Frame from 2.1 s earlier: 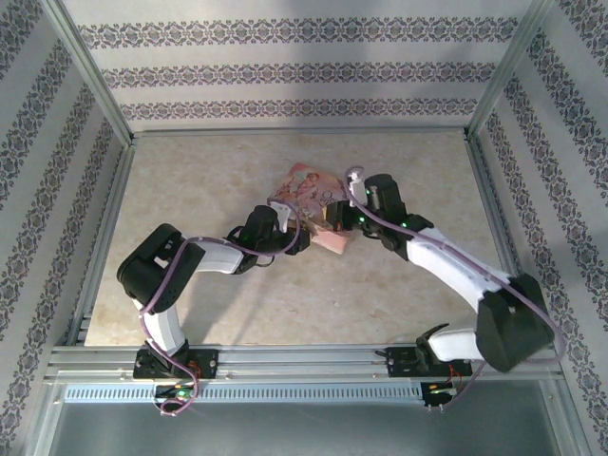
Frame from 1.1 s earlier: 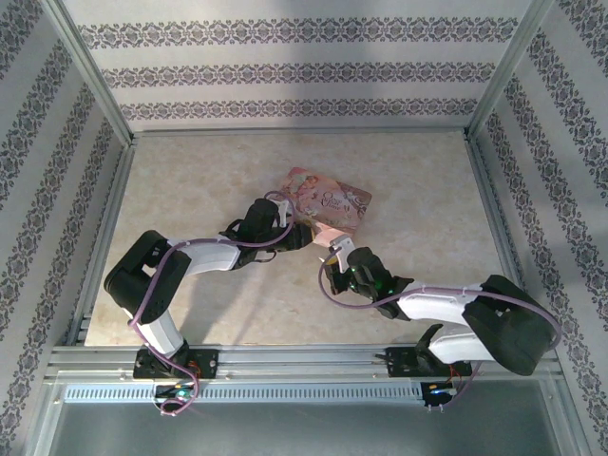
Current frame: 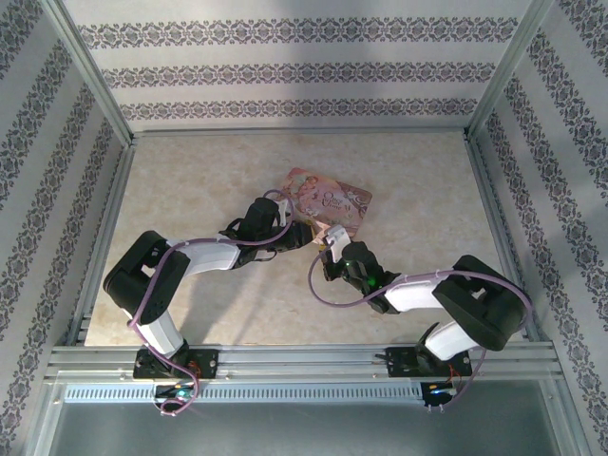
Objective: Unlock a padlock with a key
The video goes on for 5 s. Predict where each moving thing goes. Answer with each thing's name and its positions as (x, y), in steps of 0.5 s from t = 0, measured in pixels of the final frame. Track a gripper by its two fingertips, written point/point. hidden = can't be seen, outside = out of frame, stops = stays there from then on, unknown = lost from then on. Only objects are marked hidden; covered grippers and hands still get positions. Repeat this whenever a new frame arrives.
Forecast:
pink illustrated box: (321, 208) (321, 208) (321, 207) (318, 205) (316, 203) (313, 201) (309, 197) (307, 199) (304, 203) (300, 207) (297, 208)
small blue padlock: hidden hidden hidden hidden hidden hidden hidden (300, 232) (296, 236) (291, 240) (288, 242)
small silver key: (318, 247) (316, 244) (314, 242) (313, 240) (313, 236) (314, 231) (317, 225) (312, 232) (304, 241) (299, 246) (295, 248)
robot's left gripper: (310, 234)/(315, 233) (311, 234)/(316, 232) (310, 234)/(315, 232) (308, 232)/(313, 230) (307, 230)/(312, 228) (309, 226)/(314, 224) (317, 229)/(322, 227) (309, 228)/(314, 225) (268, 239)/(277, 232) (269, 244)/(275, 236) (276, 243)/(279, 235)
robot's right gripper: (321, 246)/(321, 246) (319, 244)/(319, 243) (319, 241)/(319, 241) (316, 238)/(317, 238) (315, 236)/(315, 235) (316, 231)/(316, 231) (315, 225)/(315, 224) (309, 234)/(310, 234) (304, 241)/(304, 241) (299, 249)/(300, 249) (293, 250)/(293, 250)

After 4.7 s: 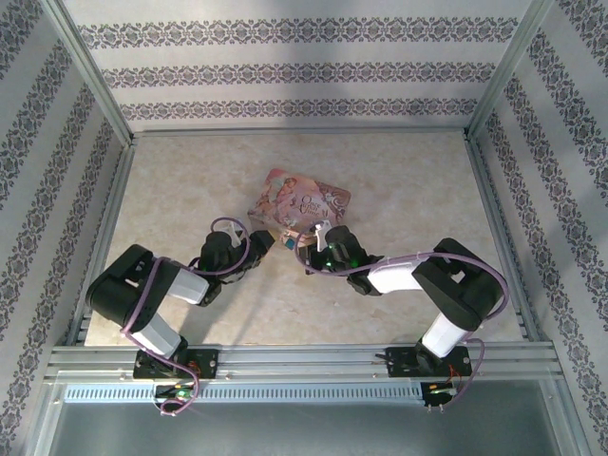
robot's left gripper: (271, 242)/(276, 234) (279, 245)/(281, 238) (283, 243)/(285, 238) (284, 241)/(285, 237) (284, 237)/(284, 236) (276, 224)/(277, 223) (279, 231)/(280, 230) stops
robot's right gripper: (297, 249)/(297, 249) (292, 250)/(292, 250) (290, 252)/(291, 252) (288, 253)/(288, 253) (296, 245)/(304, 244) (314, 237)/(329, 224) (308, 260)/(314, 240) (297, 256)/(300, 244) (292, 245)/(294, 236) stops

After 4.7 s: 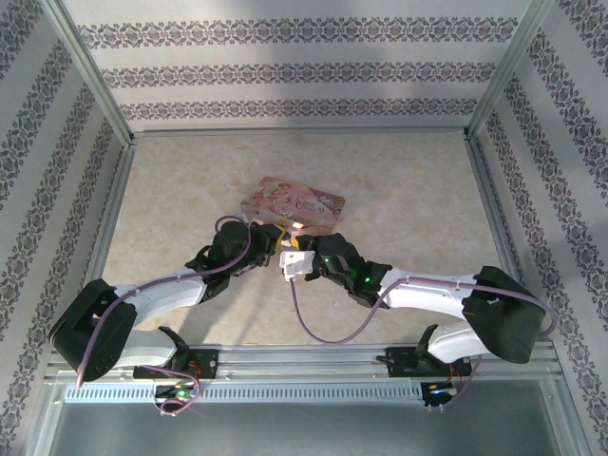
small blue padlock: (286, 236) (285, 235) (285, 235) (286, 237) (287, 238) (291, 239) (295, 239) (305, 241) (309, 243) (299, 247) (298, 245)
small silver key: (292, 241) (290, 241) (290, 241) (290, 243) (291, 245) (295, 246) (302, 246) (313, 247) (315, 250) (297, 255) (294, 253)
robot's left gripper: (284, 230)/(284, 228) (282, 229)/(283, 227) (280, 228)/(280, 227) (281, 229)/(281, 228) (286, 239)/(287, 238) (291, 239)/(292, 235) (274, 238)/(279, 228) (227, 218)/(242, 208) (218, 221)/(235, 212) (218, 212)/(239, 201) (246, 204)/(264, 197)
robot's right gripper: (291, 245)/(292, 240) (290, 240)/(290, 238) (287, 237)/(287, 237) (286, 239)/(286, 239) (292, 249)/(292, 249) (296, 248)/(297, 248) (302, 249)/(303, 249) (312, 248)/(313, 248) (315, 251)/(316, 251) (319, 246)/(327, 246) (311, 243)/(327, 246)

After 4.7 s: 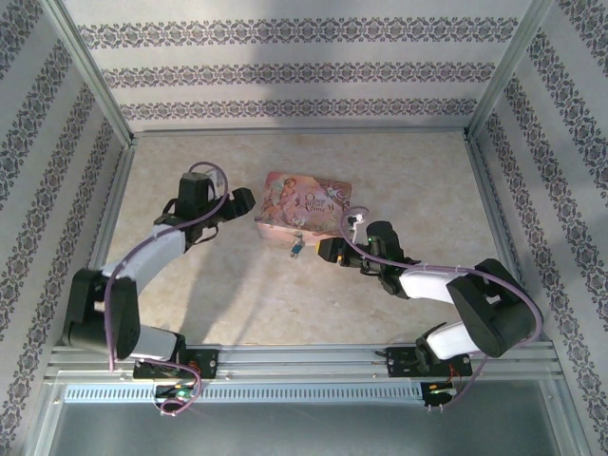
pink illustrated box: (304, 209) (300, 208) (295, 206) (291, 205) (290, 205) (290, 204) (290, 204) (290, 205) (290, 206) stops
small blue padlock: (297, 247) (299, 243) (302, 240) (304, 239) (305, 239) hidden (308, 242) (308, 244) (308, 245) (310, 240) (313, 233)
small silver key: (294, 256) (295, 251) (297, 248) (300, 247) (300, 247) hidden (309, 251) (308, 253) (308, 256) (309, 250) (310, 242)
robot's left gripper: (230, 203)/(251, 194) (251, 208)/(268, 201) (250, 223)/(265, 217) (250, 226)/(264, 219) (251, 226)/(264, 219) (251, 226)/(264, 219) (250, 226)/(264, 219) (250, 226)/(263, 219) (250, 226)/(263, 219) (249, 234)/(263, 226) (255, 240)/(268, 232)
robot's right gripper: (316, 244)/(326, 246) (310, 237)/(327, 241) (313, 215)/(330, 218) (314, 231)/(328, 231) (298, 239)/(309, 238) (296, 234)/(305, 232) (303, 233)/(308, 232) (303, 235)/(307, 234) (305, 236)/(306, 236) (308, 235)/(308, 235) (315, 223)/(315, 223)

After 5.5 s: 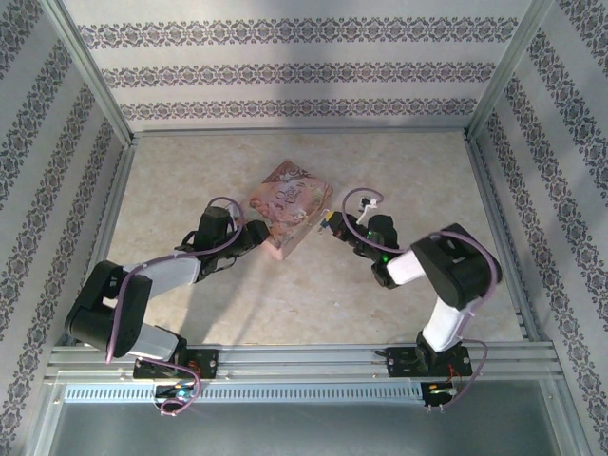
pink illustrated box: (290, 207) (288, 190) stops
small blue padlock: (325, 220) (344, 226) (333, 254) (322, 282) stops
small silver key: (320, 230) (342, 238) (334, 265) (326, 292) stops
robot's left gripper: (256, 236)/(268, 228) (251, 211)/(264, 202) (227, 198)/(245, 190) (207, 200)/(228, 191) (179, 197)/(207, 187) (150, 208)/(185, 193) (151, 214)/(185, 199) (152, 228)/(187, 215) (143, 231)/(179, 221) (169, 224)/(204, 221) (185, 215)/(217, 216)
robot's right gripper: (328, 212)/(328, 212) (345, 219)/(346, 219) (332, 263)/(332, 263) (317, 274)/(319, 273) (322, 250)/(332, 248) (384, 206)/(406, 207) (407, 206)/(442, 211) (410, 213)/(443, 218) (396, 209)/(427, 209) (389, 204)/(420, 201) (390, 204)/(421, 202)

